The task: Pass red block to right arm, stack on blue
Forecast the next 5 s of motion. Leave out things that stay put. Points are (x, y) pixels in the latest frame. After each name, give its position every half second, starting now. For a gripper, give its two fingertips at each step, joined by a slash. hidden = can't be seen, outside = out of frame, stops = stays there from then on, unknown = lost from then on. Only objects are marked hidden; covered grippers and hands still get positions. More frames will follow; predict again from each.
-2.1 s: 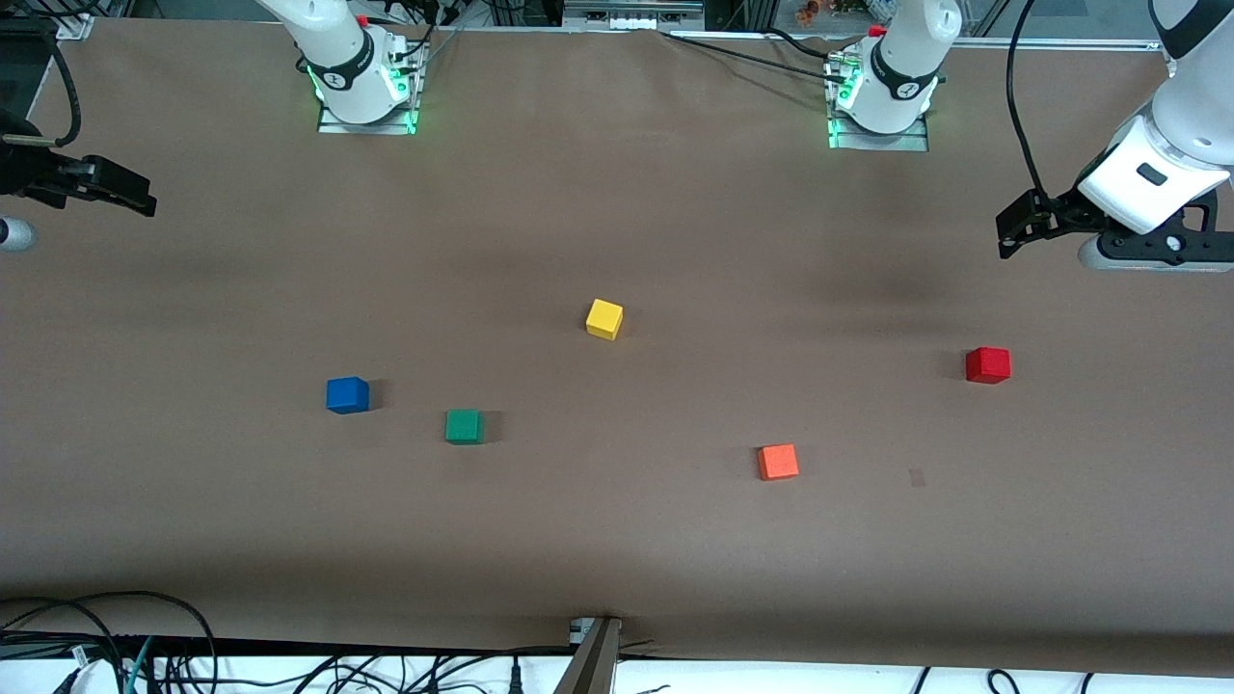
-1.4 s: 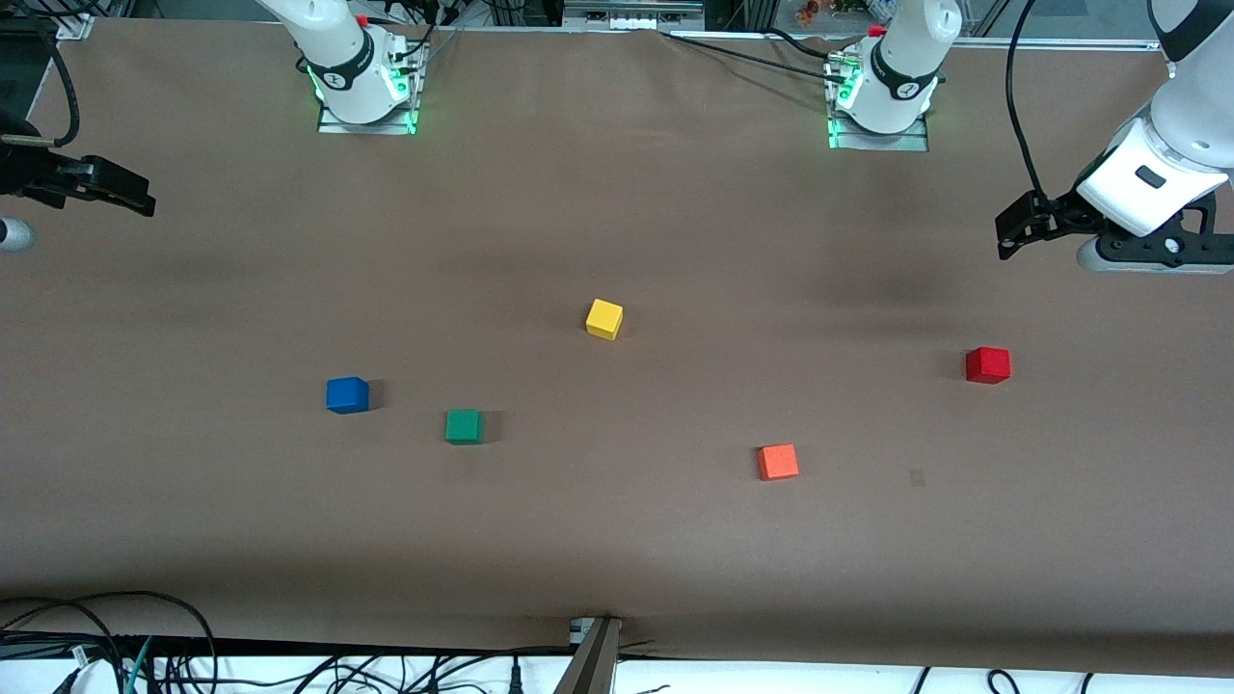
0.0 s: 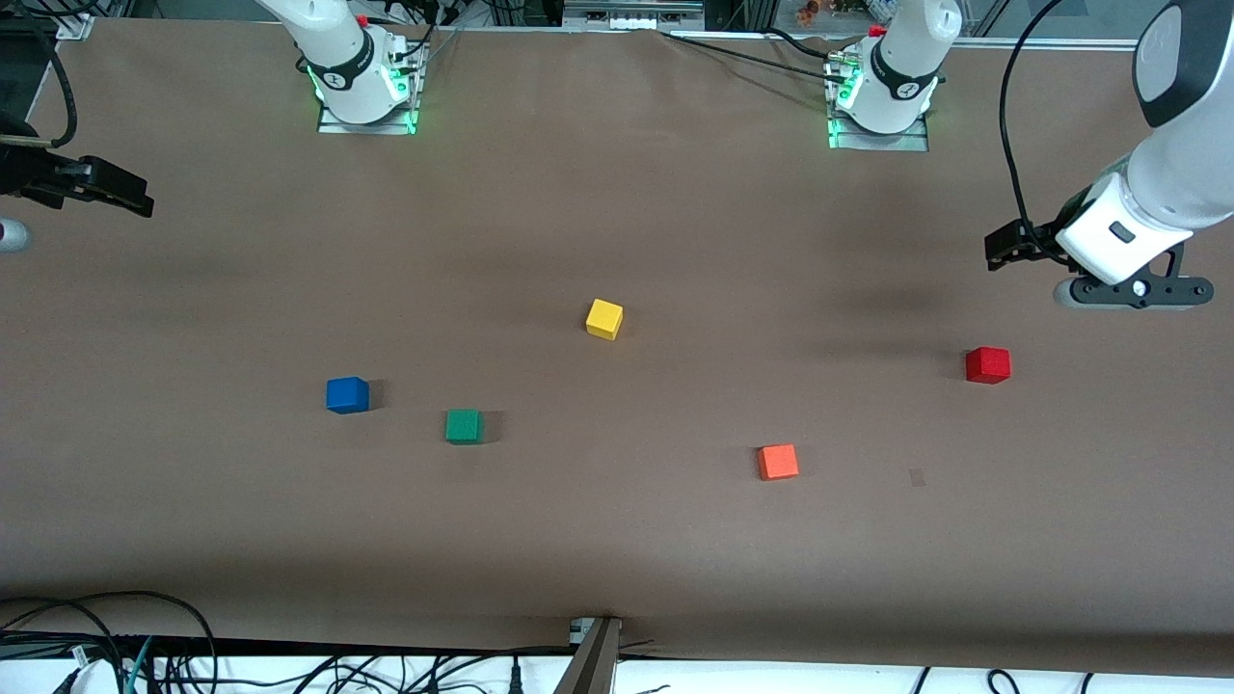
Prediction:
red block: (987, 364) (987, 364) (987, 364) (987, 364) (987, 365) (986, 366) (976, 381) (938, 395) (876, 392) (801, 375) (722, 364)
robot's left gripper: (992, 262)/(1065, 263) (1022, 295)/(1091, 300) (1007, 354)/(1068, 363) (971, 360)/(1024, 369) (955, 363)/(1006, 372) (964, 363)/(994, 369) (959, 376)/(989, 387) (916, 383)/(940, 405) (857, 382)/(874, 410) (788, 356)/(797, 389) (712, 358)/(714, 394)
robot's right gripper: (65, 201)/(147, 209) (65, 201)/(146, 210) (65, 203)/(146, 211) (65, 205)/(146, 213) (64, 205)/(145, 214) (64, 206)/(145, 214) (64, 207)/(145, 215) (77, 222)/(156, 230) (167, 263)/(231, 265) (269, 284)/(312, 283) (361, 304)/(380, 301)

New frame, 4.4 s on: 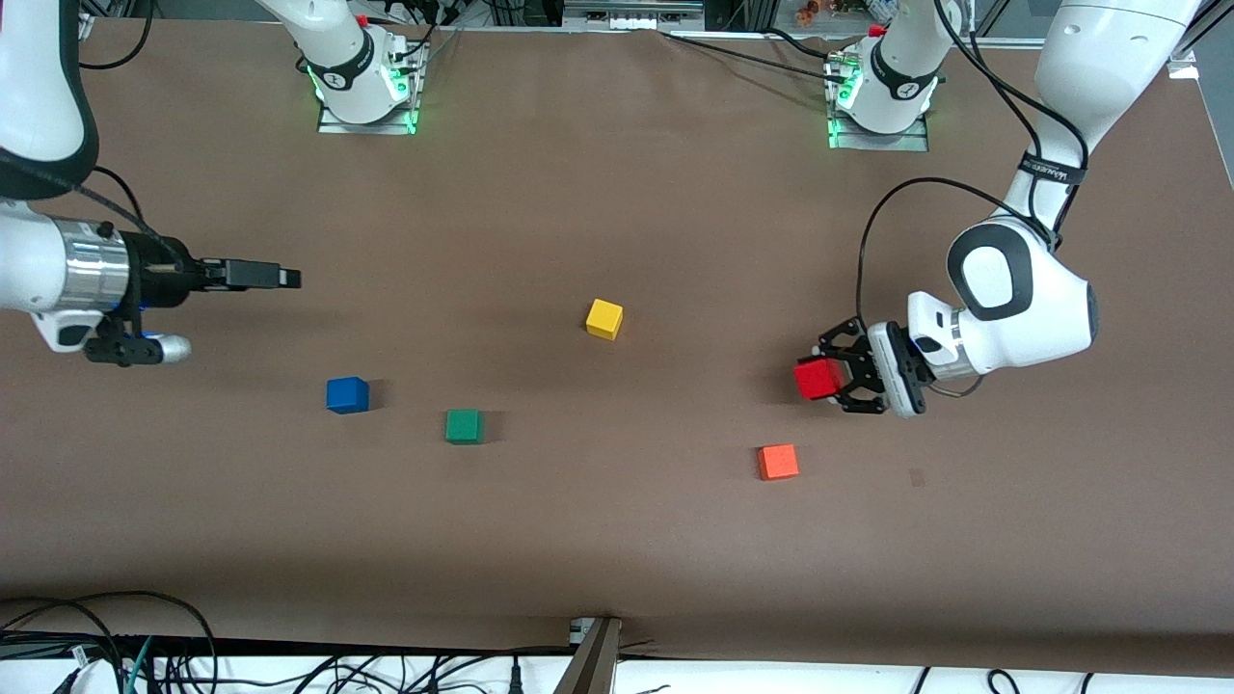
red block: (819, 378) (741, 366) (662, 355) (606, 348) (577, 345) (574, 347) (575, 347) (578, 353) (544, 363) (464, 376) (385, 386)
robot's left gripper: (803, 365)/(814, 396) (737, 359)/(741, 394) (642, 347)/(644, 385) (580, 335)/(586, 372) (556, 334)/(562, 370) (556, 336)/(562, 372) (556, 337)/(562, 373) (556, 337)/(564, 377) (562, 327)/(574, 390) (597, 343)/(607, 407) (697, 352)/(696, 417)
robot's right gripper: (247, 280)/(294, 279) (341, 297)/(366, 294) (421, 326)/(422, 325) (511, 344)/(514, 344) (545, 346)/(550, 347) (557, 348)/(563, 349) (570, 349)/(576, 350) (575, 352)/(580, 352) (550, 366)/(555, 366) (456, 384)/(472, 378) (361, 390)/(386, 382)

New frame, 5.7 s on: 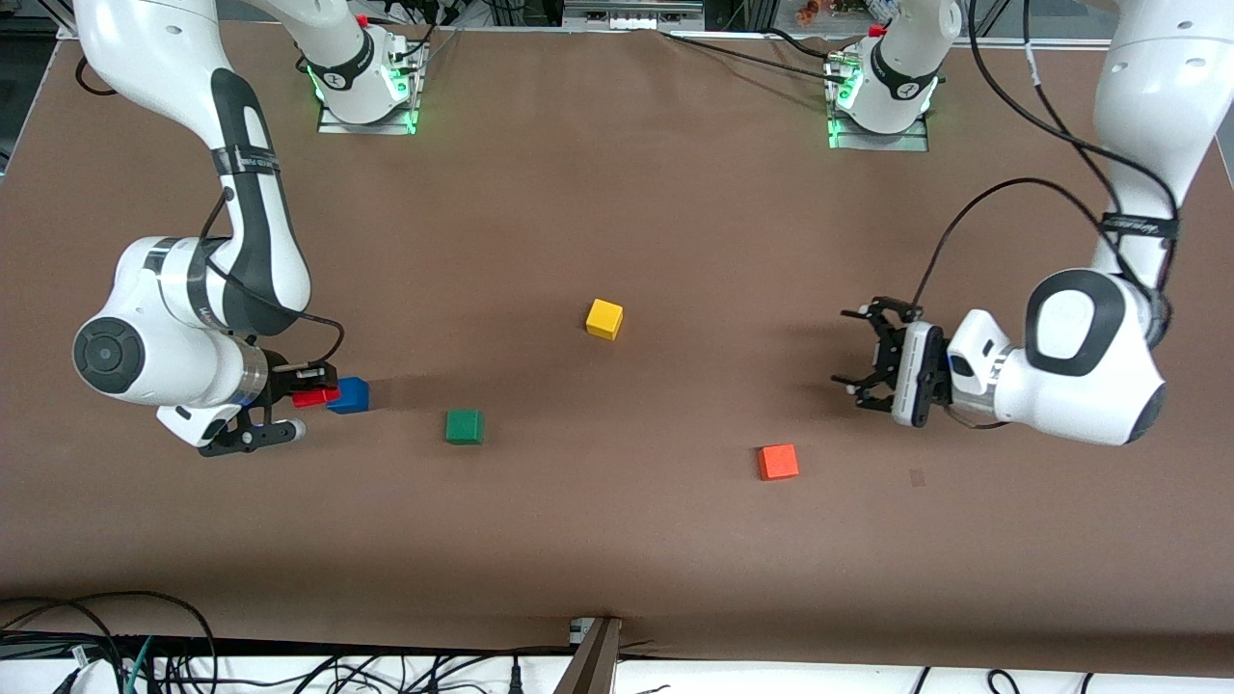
robot's left gripper: (840, 315)/(831, 374) (899, 291)/(900, 350) (966, 270)/(998, 324) (965, 236)/(1032, 265) (982, 249)/(1055, 265) (1006, 262)/(1082, 263) stops
robot's right gripper: (297, 390)/(329, 384) (295, 394)/(327, 388) (299, 393)/(331, 388) (310, 389)/(342, 384) (314, 387)/(345, 383) (312, 387)/(348, 382) (298, 389)/(352, 382) (269, 377)/(325, 371) (206, 344)/(268, 338) (150, 289)/(217, 286) (125, 244)/(201, 245)

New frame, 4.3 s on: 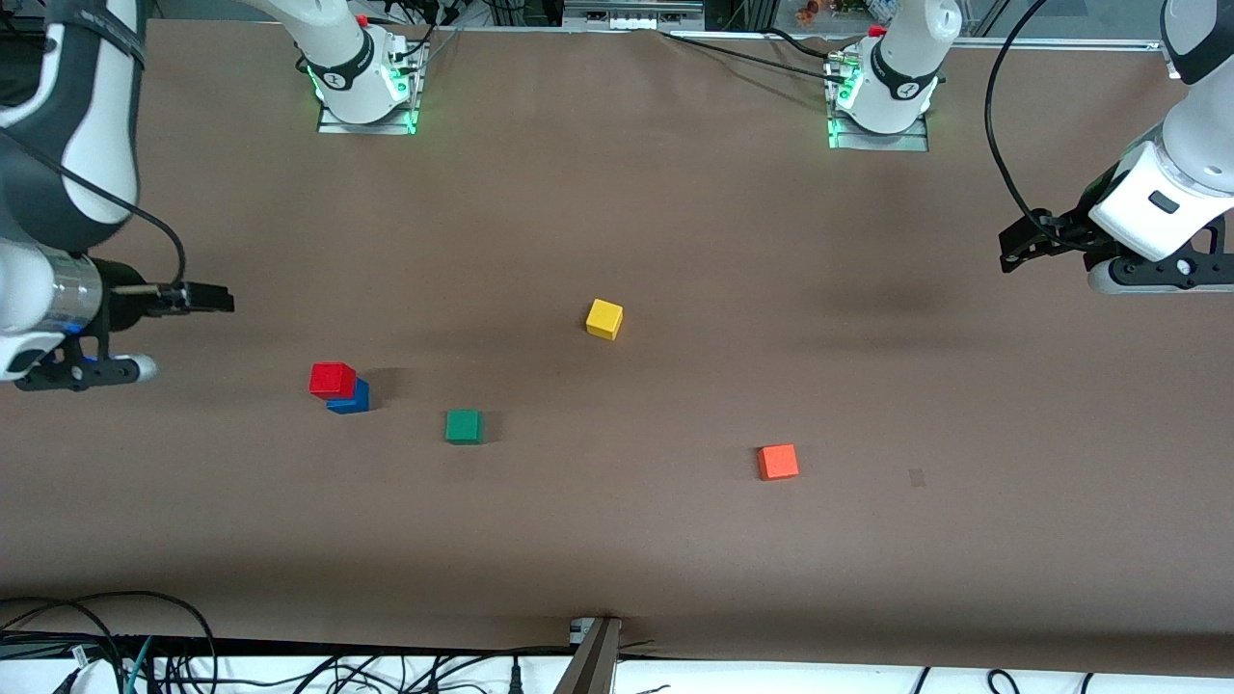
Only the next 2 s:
robot's right gripper: (163, 308)/(229, 304) (128, 262)/(200, 265) (88, 206)/(168, 208) (84, 174)/(163, 174) (81, 179)/(160, 181)

